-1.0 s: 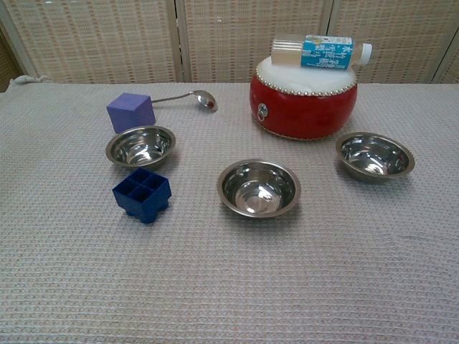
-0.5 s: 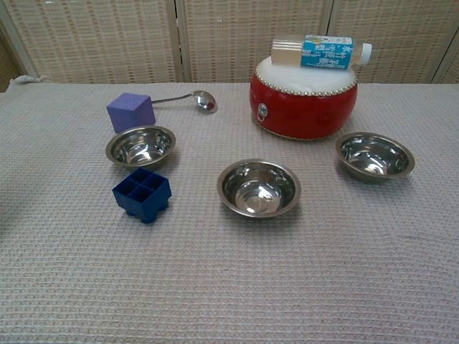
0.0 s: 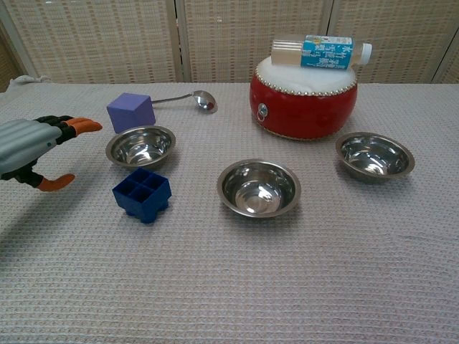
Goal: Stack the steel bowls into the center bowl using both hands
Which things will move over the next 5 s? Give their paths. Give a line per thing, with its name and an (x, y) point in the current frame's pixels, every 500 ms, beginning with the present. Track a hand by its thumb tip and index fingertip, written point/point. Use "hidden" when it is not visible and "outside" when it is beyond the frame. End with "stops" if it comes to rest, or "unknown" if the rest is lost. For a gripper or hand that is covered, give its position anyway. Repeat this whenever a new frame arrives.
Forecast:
steel bowl: (141, 148) (138, 150) (137, 143) (144, 121) (217, 145) (248, 177) (259, 188) stops
steel bowl: (374, 157) (374, 157) (374, 157) (374, 157) (374, 157) (374, 157) (374, 157) (374, 157) (365, 147) (316, 141) (264, 156)
left robot hand: (73, 176)/(100, 128) (101, 176)/(118, 151) (115, 161)/(119, 156) (117, 132)/(122, 127) (189, 155)/(194, 149) (218, 180)/(229, 163) (183, 181)/(217, 119) (44, 161)/(68, 98) (3, 147)/(22, 82) outside outside
right robot hand: outside outside outside outside outside outside outside (424, 197)/(395, 137) (370, 184)/(365, 163) (319, 175)/(320, 161) (271, 191)/(270, 176)

